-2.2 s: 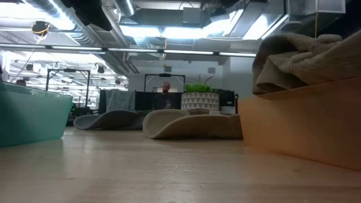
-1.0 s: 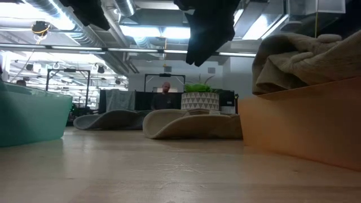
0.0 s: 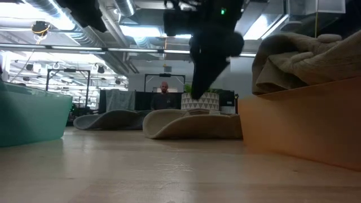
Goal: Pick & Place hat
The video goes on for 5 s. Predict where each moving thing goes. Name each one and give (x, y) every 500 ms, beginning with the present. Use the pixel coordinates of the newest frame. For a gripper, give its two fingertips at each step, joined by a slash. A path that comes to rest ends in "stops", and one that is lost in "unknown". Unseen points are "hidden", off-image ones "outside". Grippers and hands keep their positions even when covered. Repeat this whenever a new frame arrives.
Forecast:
beige baseball cap: (196, 124) (196, 124) (195, 112) (191, 69) (171, 16) (137, 2) hidden hidden hidden hidden hidden
robot's left gripper: (105, 31)/(104, 28) (105, 31)/(104, 28) (104, 30)/(102, 28) (105, 12)/(102, 10) (103, 3)/(100, 3) outside outside outside outside outside outside
robot's right gripper: (194, 90)/(193, 87) (196, 127)/(191, 117) (184, 110)/(185, 109) (162, 20)/(162, 20) outside outside outside outside outside outside outside

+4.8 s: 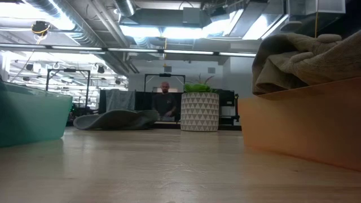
beige baseball cap: hidden hidden (139, 2) (139, 3) (94, 11) (111, 40) (128, 54) (133, 56) (145, 56) (163, 56) (182, 56)
robot's left gripper: outside outside outside outside outside outside (130, 9)/(130, 10) (129, 11)/(129, 12) (130, 12)/(130, 12) (130, 12)/(130, 13) (129, 14)/(128, 14)
robot's right gripper: outside outside outside outside outside outside outside outside/(140, 9) (142, 12)/(143, 12) (146, 14)/(147, 14) (180, 5)/(180, 5)

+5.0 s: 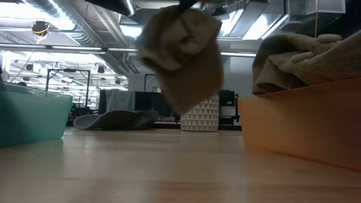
beige baseball cap: (182, 56) (205, 34) (213, 24) (198, 24) (186, 27) (176, 32) (162, 38) (139, 45) (117, 52) (112, 54) (113, 54)
robot's left gripper: (129, 14)/(128, 14) (127, 15)/(126, 15) (128, 12)/(127, 11) outside outside outside (160, 2)/(160, 2) (140, 17)/(140, 17) (131, 2)/(131, 2) stops
robot's right gripper: (180, 5)/(180, 5) outside outside outside outside outside outside outside outside outside outside

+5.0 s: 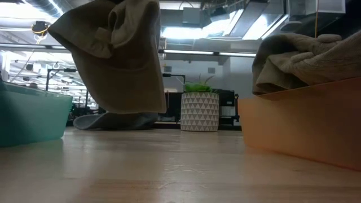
beige baseball cap: (113, 54) (113, 54) (114, 53) (114, 53) (114, 50) (116, 42) (79, 37) (82, 24) (81, 20) (82, 22) (105, 19)
orange plastic bin: (307, 124) (304, 124) (301, 124) (292, 123) (288, 123) stops
folded tan caps: (313, 76) (293, 81) (274, 86) (255, 91) stops
robot's left gripper: (130, 2)/(130, 2) (130, 2)/(130, 2) (130, 2)/(130, 2) (130, 2)/(130, 2) (130, 3)/(130, 3) outside outside outside outside outside outside
robot's right gripper: outside outside outside (234, 93)/(234, 93) (222, 31)/(222, 32) (205, 20)/(206, 21) outside outside outside outside outside

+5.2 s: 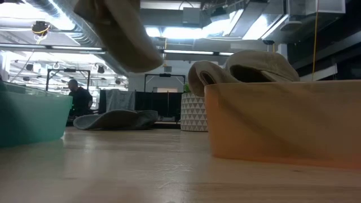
beige baseball cap: (116, 17) (167, 19) (236, 23) (252, 30) (272, 40) (296, 43) (274, 48) (280, 54) (278, 53) (275, 51) (272, 50)
robot's right gripper: outside outside outside outside (269, 3)/(269, 3) (280, 17)/(281, 17) (258, 27)/(258, 27) (272, 39)/(272, 39) (257, 46)/(257, 46) (253, 1)/(265, 18) outside

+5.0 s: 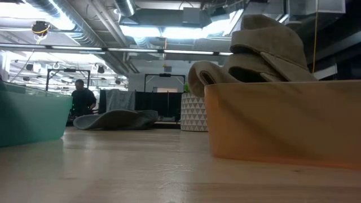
beige baseball cap: (272, 50) (265, 56) (264, 52) (264, 47) stops
robot's left gripper: outside outside outside outside (115, 34)/(114, 34) (121, 67)/(121, 71) (113, 101)/(114, 107) (110, 109)/(110, 115) (111, 91)/(113, 96) (104, 100)/(105, 105) (113, 99)/(119, 104)
robot's right gripper: outside (243, 49)/(244, 50) (233, 21)/(234, 23) outside outside/(224, 5) outside outside outside outside (215, 4)/(226, 9) (219, 22)/(229, 23)

